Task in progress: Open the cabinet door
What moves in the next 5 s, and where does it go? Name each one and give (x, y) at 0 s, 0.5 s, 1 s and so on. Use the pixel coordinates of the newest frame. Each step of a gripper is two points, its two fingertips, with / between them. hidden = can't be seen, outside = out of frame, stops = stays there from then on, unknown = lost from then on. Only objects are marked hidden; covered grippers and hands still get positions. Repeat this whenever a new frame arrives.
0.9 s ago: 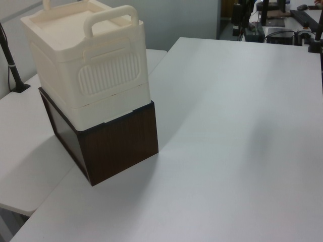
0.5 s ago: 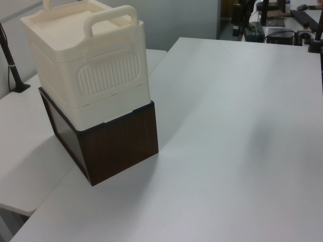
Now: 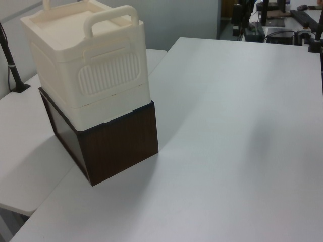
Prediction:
cream cabinet door: hidden hidden hidden hidden hidden hidden hidden hidden (135, 50) (139, 49) (146, 43)
gripper: (244, 29)/(236, 37) (234, 29)/(233, 39) (200, 19)/(199, 30) (157, 32)/(154, 37) (150, 40)/(148, 45) (145, 46)/(143, 51) (138, 49)/(137, 54) (136, 52)/(135, 54) (138, 52)/(137, 53) (145, 46)/(144, 48) (161, 33)/(158, 37)

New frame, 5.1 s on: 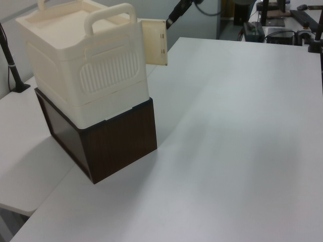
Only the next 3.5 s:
cream cabinet door: (148, 42) (149, 39) (149, 38) (149, 37) (149, 35) (146, 29) (143, 26) (143, 26)
gripper: (166, 27)/(162, 32) (189, 6)/(180, 13) (191, 9)/(183, 16) (179, 18)/(166, 21) (177, 19)/(163, 23) (185, 6)/(171, 10) (213, 10)/(200, 19) (250, 21)/(240, 30)

